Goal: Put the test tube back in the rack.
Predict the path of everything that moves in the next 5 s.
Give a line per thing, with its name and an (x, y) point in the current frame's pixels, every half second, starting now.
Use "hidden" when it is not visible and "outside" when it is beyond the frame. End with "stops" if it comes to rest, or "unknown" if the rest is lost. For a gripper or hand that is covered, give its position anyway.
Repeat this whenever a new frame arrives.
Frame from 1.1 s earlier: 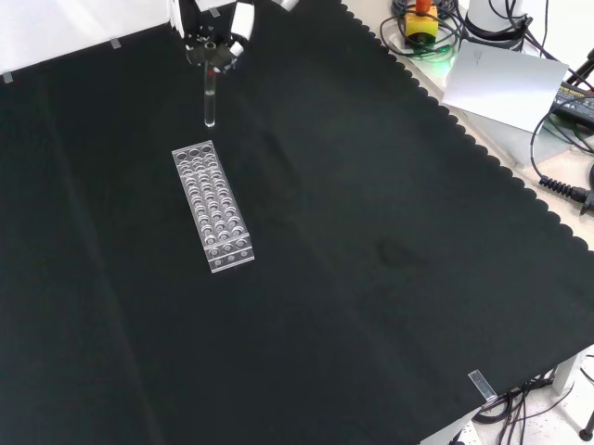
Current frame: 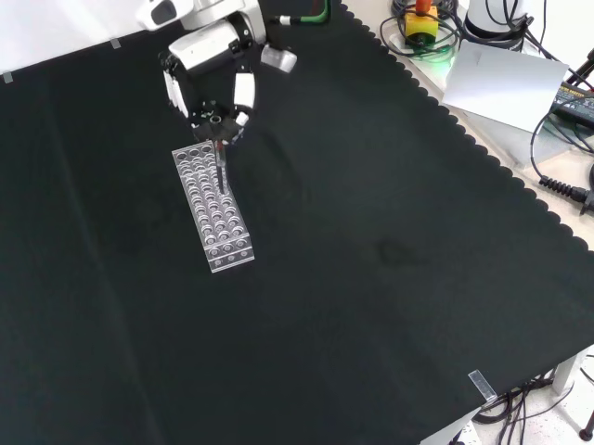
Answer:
clear test tube: (220, 157) (219, 180) (219, 197) (215, 197) (212, 198) (213, 203) (214, 204) (213, 203) (217, 201) (225, 203) (217, 201)
robot's hand: (218, 135) (215, 162) (215, 179) (210, 180) (207, 184) (207, 190) (210, 192) (209, 191) (212, 187) (220, 189) (213, 187)

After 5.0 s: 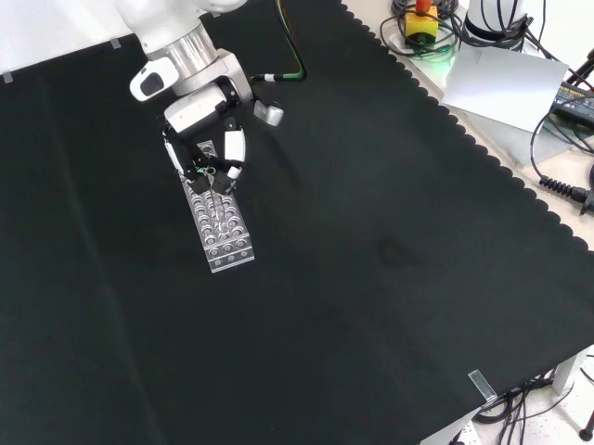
clear test tube: (217, 201) (216, 201) (218, 202) (219, 204) (219, 206) (220, 208) (220, 210) (220, 215) (219, 219) (220, 224) (221, 229)
robot's hand: (213, 187) (210, 187) (214, 188) (214, 189) (214, 193) (216, 196) (218, 198) (218, 200) (214, 205) (212, 210) (219, 221)

